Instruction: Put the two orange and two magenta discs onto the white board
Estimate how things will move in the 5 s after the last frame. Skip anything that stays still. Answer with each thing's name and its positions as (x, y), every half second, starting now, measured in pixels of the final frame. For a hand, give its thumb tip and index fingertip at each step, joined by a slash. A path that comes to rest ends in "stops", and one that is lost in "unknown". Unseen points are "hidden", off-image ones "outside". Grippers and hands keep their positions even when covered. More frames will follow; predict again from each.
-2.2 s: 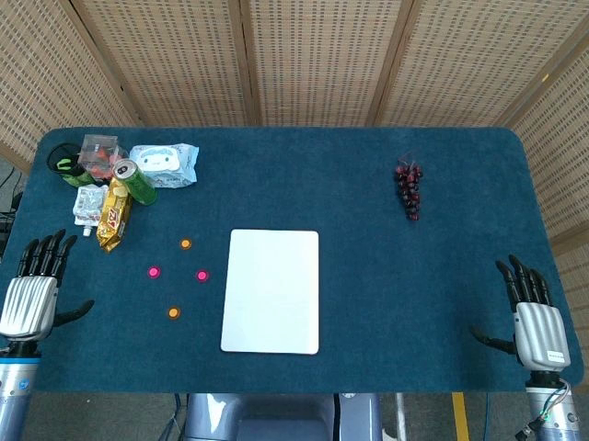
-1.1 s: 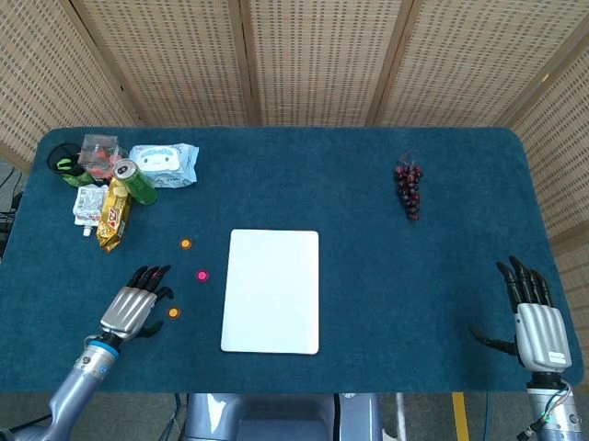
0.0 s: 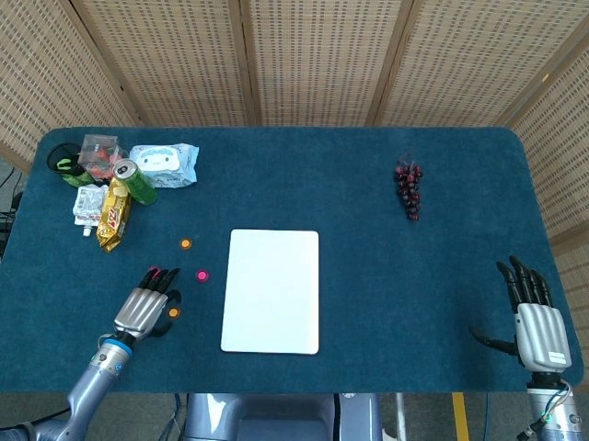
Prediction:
orange disc: (173, 312) (173, 312) (173, 312) (176, 308) (197, 285) (232, 261) (243, 258) stops
left robot hand: (171, 322)/(179, 302) (171, 321)/(176, 305) (170, 319)/(174, 305) (173, 315)/(176, 300) (193, 292)/(197, 278) (228, 269)/(233, 254) (239, 265)/(248, 223) (206, 252)/(213, 221) (181, 249)/(185, 225) (180, 251)/(183, 230) (183, 252)/(185, 235)

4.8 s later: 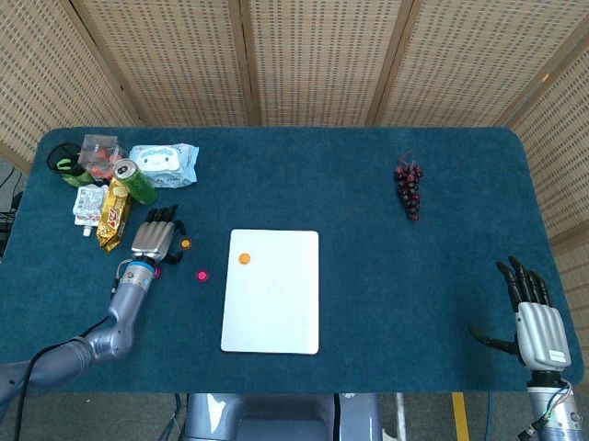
orange disc: (186, 243) (186, 243) (188, 247) (213, 248) (257, 257) (269, 256) (272, 261) stops
left robot hand: (182, 252)/(184, 233) (183, 252)/(186, 237) (185, 254)/(187, 241) (210, 254)/(213, 241) (254, 265)/(258, 251) (265, 262)/(271, 243) (257, 268)/(269, 228) (211, 283)/(220, 259) (196, 285)/(203, 265) (200, 285)/(204, 269) (203, 285)/(207, 270)

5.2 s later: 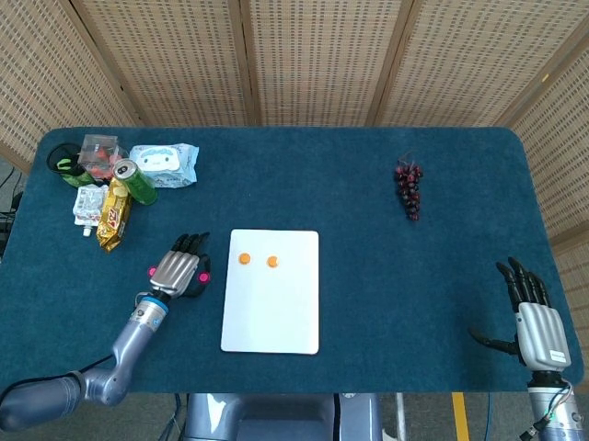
magenta disc: (204, 277) (227, 276) (239, 278) stops
magenta disc: (154, 272) (154, 272) (154, 272) (154, 272) hidden (154, 272) (154, 272) (153, 273) (155, 275) (175, 269) (232, 273)
left robot hand: (203, 285)/(208, 270) (226, 285)/(232, 270) (238, 286)/(248, 259) (221, 282)/(233, 246) (178, 275)/(185, 250) (151, 277)/(156, 256) (148, 279)/(154, 258) (150, 282)/(154, 263) (153, 282)/(156, 267) (173, 276)/(176, 262) (229, 280)/(234, 267)

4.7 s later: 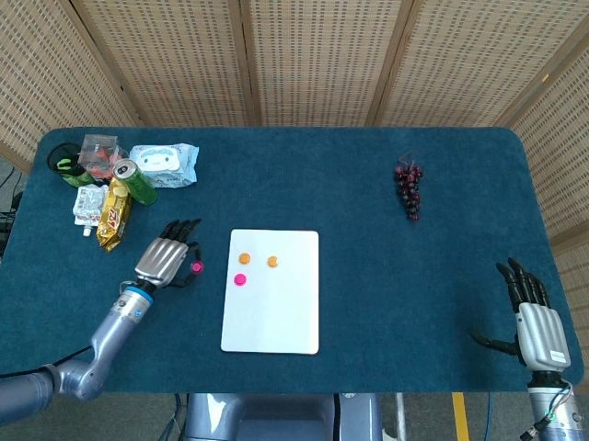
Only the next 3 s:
magenta disc: (197, 266) (255, 277) (266, 279) stops
left robot hand: (194, 274)/(198, 260) (252, 285)/(258, 271) (263, 286)/(269, 273) (264, 288)/(269, 275) (266, 288)/(270, 275) (267, 288)/(273, 272) (268, 290)/(281, 262)

